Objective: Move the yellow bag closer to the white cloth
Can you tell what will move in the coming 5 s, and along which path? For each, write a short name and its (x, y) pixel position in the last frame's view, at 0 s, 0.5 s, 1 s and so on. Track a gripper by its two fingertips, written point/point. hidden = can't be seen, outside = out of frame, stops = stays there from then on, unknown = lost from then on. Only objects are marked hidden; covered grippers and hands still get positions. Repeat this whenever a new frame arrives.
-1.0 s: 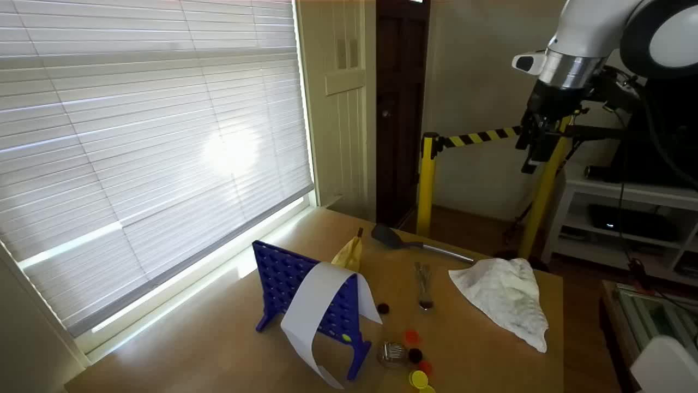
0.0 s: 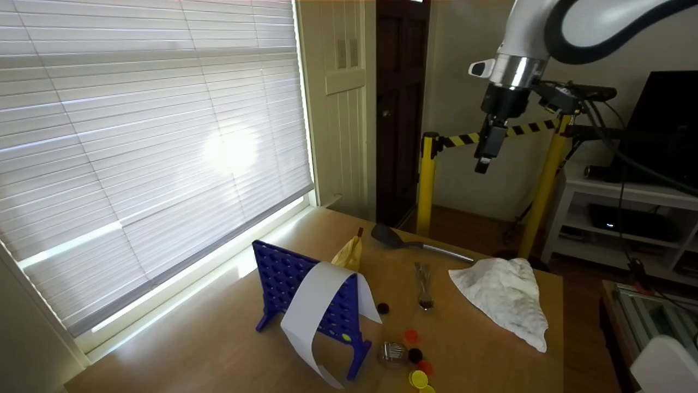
yellow banana-shaped bag: (347, 260) (347, 260) (347, 260) (347, 260) (347, 260) (347, 260) (347, 260) (348, 260) (354, 261) (375, 260) (396, 259)
gripper: (478, 159)/(479, 172) (417, 175)/(411, 181) (392, 190)/(381, 195) (387, 193)/(376, 197) (377, 208)/(364, 212) (368, 219)/(354, 222) (363, 229)/(352, 232) (362, 231)/(360, 232) (377, 238)/(377, 238) (402, 241)/(401, 241) (430, 237)/(430, 237)

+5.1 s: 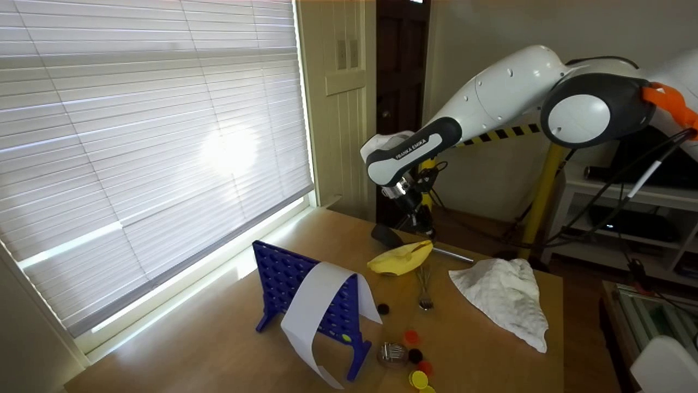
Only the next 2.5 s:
yellow banana-shaped bag: (401, 259) (408, 259) (431, 262) (442, 265) stops
gripper: (437, 237)/(437, 238) (443, 239)/(443, 239) (469, 243)/(469, 243) (477, 242)/(479, 246) (459, 222)/(467, 231) (467, 206)/(471, 217)

